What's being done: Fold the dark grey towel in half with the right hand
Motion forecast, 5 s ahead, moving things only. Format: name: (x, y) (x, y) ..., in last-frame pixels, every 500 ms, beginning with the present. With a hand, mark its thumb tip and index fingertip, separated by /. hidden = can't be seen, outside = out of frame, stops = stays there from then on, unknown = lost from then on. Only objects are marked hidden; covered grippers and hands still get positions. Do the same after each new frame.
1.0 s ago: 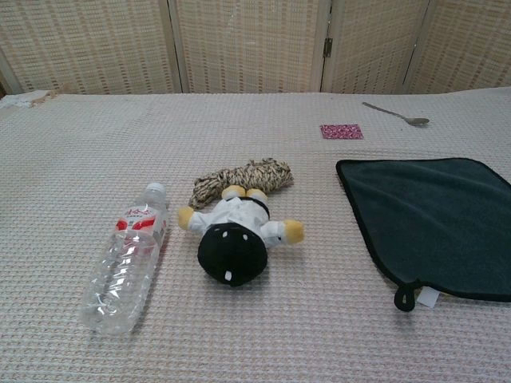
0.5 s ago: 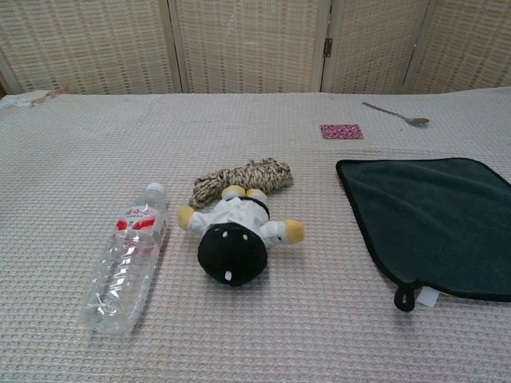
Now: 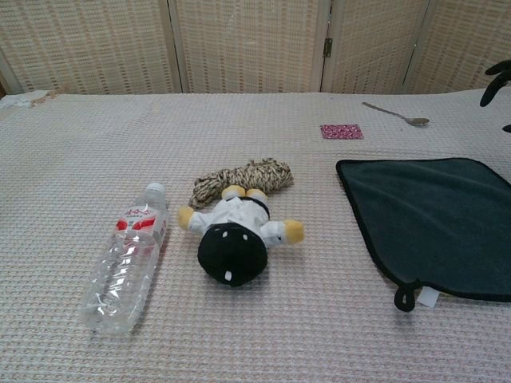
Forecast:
dark grey and yellow towel: (442, 225) (442, 225) (442, 225) (442, 225) (442, 223) (442, 222) (446, 231) (450, 244) (453, 250) stops
right hand: (504, 128)/(482, 105) (448, 144)/(435, 131) (418, 157)/(408, 149) (414, 168)/(403, 161) (418, 164)/(417, 162) (420, 162)/(418, 159) (444, 190)/(442, 187) (474, 239)/(473, 233) (497, 263)/(493, 257) (509, 272)/(508, 266) (509, 256)/(495, 223)

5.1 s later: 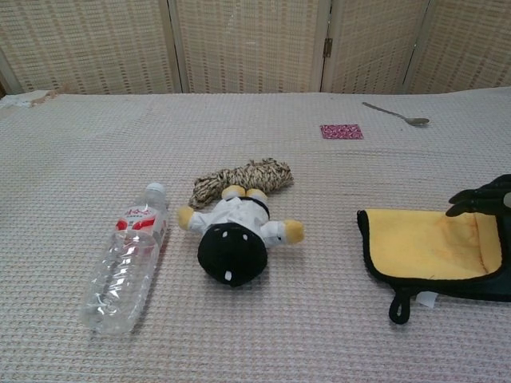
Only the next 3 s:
right hand: (509, 251)/(491, 212) (509, 212)/(449, 172) (485, 215)/(446, 198) (499, 223)/(485, 215) outside outside outside

